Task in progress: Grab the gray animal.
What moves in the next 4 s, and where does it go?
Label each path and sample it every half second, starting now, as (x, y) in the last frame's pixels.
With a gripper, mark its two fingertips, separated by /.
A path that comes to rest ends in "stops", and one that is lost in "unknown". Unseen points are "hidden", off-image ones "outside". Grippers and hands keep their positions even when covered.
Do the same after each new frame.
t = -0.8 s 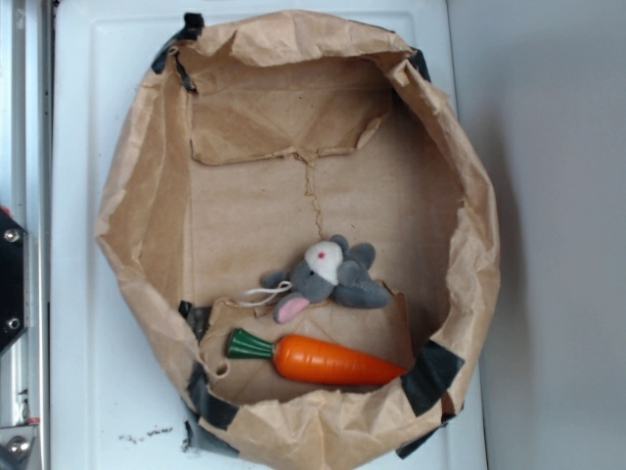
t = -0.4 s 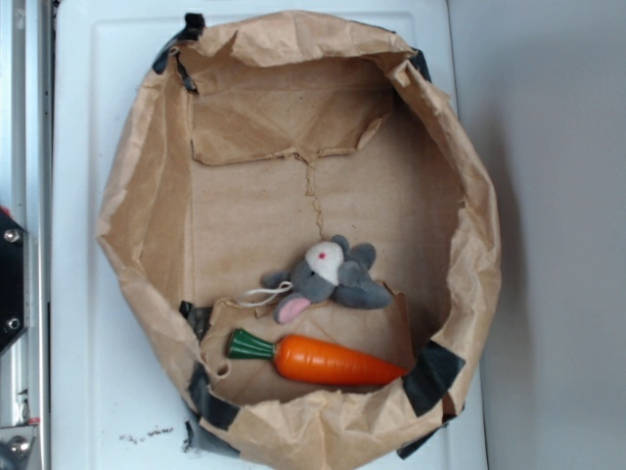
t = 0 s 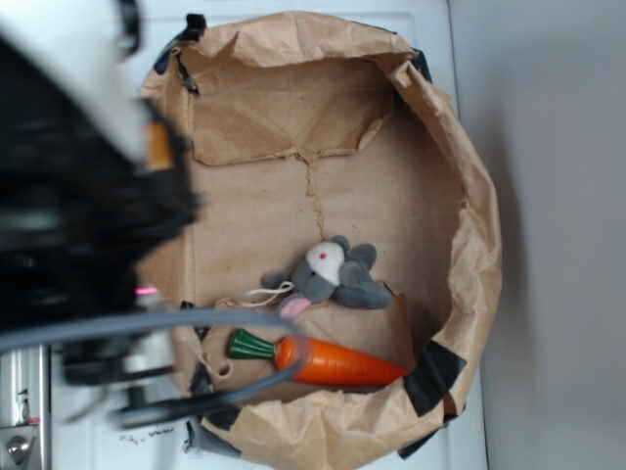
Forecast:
gray plush bunny: (328, 278) (328, 278) (328, 278) (328, 278) (328, 278) (336, 286) hidden hidden (305, 260)
black robot gripper: (103, 240)/(83, 318) (168, 224)/(144, 302) (165, 233)/(143, 308) (231, 240)/(219, 317) (323, 240)/(307, 315) (360, 264)/(346, 306) (360, 284)/(340, 318) (329, 282)/(312, 316) (333, 245)/(316, 281)

